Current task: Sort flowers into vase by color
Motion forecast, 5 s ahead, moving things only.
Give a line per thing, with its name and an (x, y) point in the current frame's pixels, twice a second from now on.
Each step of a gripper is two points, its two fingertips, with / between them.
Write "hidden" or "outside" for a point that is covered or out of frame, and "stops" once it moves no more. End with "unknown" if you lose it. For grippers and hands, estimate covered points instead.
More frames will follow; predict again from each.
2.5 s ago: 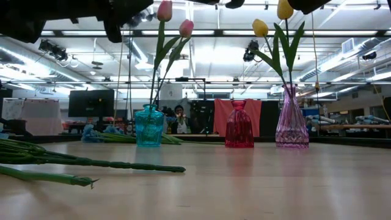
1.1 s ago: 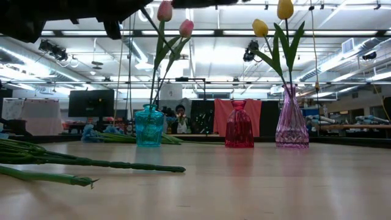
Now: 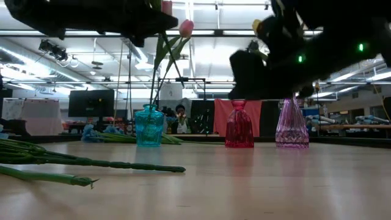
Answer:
blue flower bunch: (155, 15) (197, 23) (234, 32) (238, 36) (237, 35) (236, 49) (236, 64) (236, 72) stops
robot's left gripper: (178, 22)/(178, 21) (224, 26)/(225, 25) (250, 43)/(251, 43) (251, 52)/(253, 52) (247, 47)/(248, 47) (244, 63)/(246, 63) (244, 79)/(250, 78) (228, 79)/(236, 77) (214, 82)/(219, 82) (154, 64)/(147, 54) (88, 108)/(66, 94)
robot's right gripper: (231, 96)/(247, 97) (255, 118)/(268, 118) (267, 116)/(275, 115) (276, 115)/(281, 115) (276, 112)/(281, 113) (275, 110)/(279, 112) (274, 109)/(278, 111) (273, 104)/(278, 107) (273, 106)/(277, 109) (272, 105)/(276, 109) (265, 99)/(267, 104)

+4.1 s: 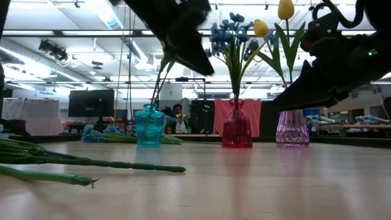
blue flower bunch: (40, 155) (40, 155) (40, 155) (32, 160) (37, 156) (35, 156) (40, 144) (79, 115) (121, 101) (140, 101) (152, 109)
yellow tulip: (12, 173) (12, 173) (12, 173) (5, 174) (5, 174) (5, 174) (15, 163) (55, 151) (106, 147) (129, 146) (130, 146)
robot's left gripper: (209, 74)/(213, 73) (131, 76)/(120, 65) (76, 126)/(51, 116) (38, 159)/(2, 159) (59, 141)/(30, 142) (51, 166)/(23, 173) (54, 157)/(53, 158) (122, 107)/(119, 109) (181, 91)/(181, 92) (192, 81)/(192, 82) (195, 59)/(196, 61)
robot's right gripper: (273, 106)/(277, 109) (272, 104)/(275, 107) (264, 98)/(266, 104) (263, 96)/(265, 102) (263, 95)/(265, 102) (264, 95)/(265, 102) (261, 73)/(260, 83) (249, 50)/(247, 63) (245, 40)/(241, 50) (241, 41)/(240, 46) (237, 55)/(237, 55)

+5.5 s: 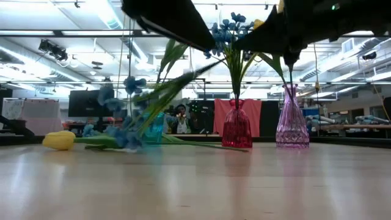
blue flower bunch: (166, 96) (178, 35) hidden hidden hidden (239, 2) (223, 2) (222, 3) (227, 10) (221, 23) (218, 33)
robot's left gripper: (211, 49)/(215, 48) (232, 30)/(238, 22) outside outside outside outside outside outside (242, 37)/(242, 37) (234, 44)/(235, 44) (232, 53)/(233, 53)
robot's right gripper: (237, 45)/(237, 45) outside outside outside outside outside (248, 64)/(246, 73) (231, 111)/(243, 108) (228, 117)/(241, 115) (235, 108)/(246, 108) (235, 109)/(245, 110)

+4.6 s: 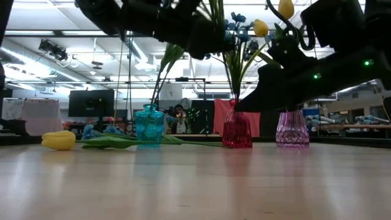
blue flower bunch: (236, 71) (239, 71) (241, 70) (245, 67) (249, 62) stops
blue flower bunch: (219, 26) (218, 34) (218, 45) (221, 52) (223, 51) (225, 50) (227, 47) (229, 43) (229, 48) (227, 55) (224, 57)
yellow tulip: (128, 142) (128, 142) (129, 142) (131, 143) (134, 143) stops
robot's left gripper: (233, 47)/(234, 47) (231, 55)/(233, 55) (235, 73)/(236, 73) (237, 80)/(238, 80) (241, 79)/(242, 79) (237, 86)/(239, 84) (224, 86)/(227, 84) (226, 67)/(229, 63) (229, 80)/(231, 77) (193, 84)/(191, 80) (151, 129)/(147, 130)
robot's right gripper: (235, 109)/(245, 110) (235, 109)/(245, 110) (234, 109)/(242, 111) (237, 117)/(245, 120) (249, 115)/(254, 117) (248, 116)/(254, 118) (249, 118)/(254, 120) (248, 118)/(254, 120) (248, 117)/(253, 120) (254, 108)/(258, 112) (272, 98)/(273, 104)

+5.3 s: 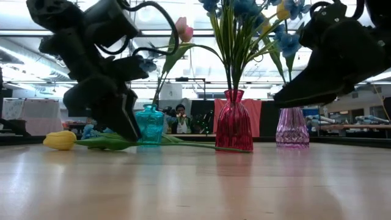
blue flower bunch: (224, 59) (229, 57) (230, 57) stops
yellow tulip: (136, 144) (136, 144) (145, 119) (153, 99) (161, 106) (175, 95) (183, 67) (188, 53) (186, 56) (182, 47) (176, 38)
robot's left gripper: (140, 139)/(135, 143) (134, 150)/(131, 153) (140, 126)/(138, 125) (157, 105)/(156, 104) (165, 99)/(164, 96) (175, 71)/(172, 60) (186, 65)/(191, 53) (187, 53)/(196, 37) (192, 63)/(200, 42) (193, 70)/(202, 46) (176, 54)/(182, 29)
robot's right gripper: (275, 100)/(275, 106) (280, 91)/(277, 99) (286, 76)/(279, 89) (280, 80)/(278, 86) (278, 91)/(277, 91) (272, 93)/(272, 94) (263, 57)/(264, 58) (266, 51)/(266, 52) (266, 46)/(267, 47) stops

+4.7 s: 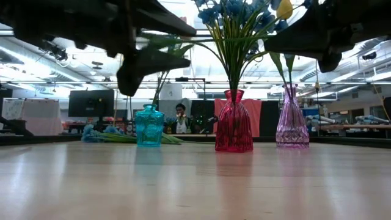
yellow tulip: (180, 42) (172, 34) hidden hidden hidden hidden hidden hidden hidden hidden hidden
robot's left gripper: (191, 63)/(196, 33) (175, 50)/(181, 25) outside outside outside outside outside outside outside outside outside
robot's right gripper: (266, 47)/(266, 48) (266, 28)/(266, 29) outside outside outside outside outside outside outside (329, 105)/(326, 107) (301, 101)/(309, 97)

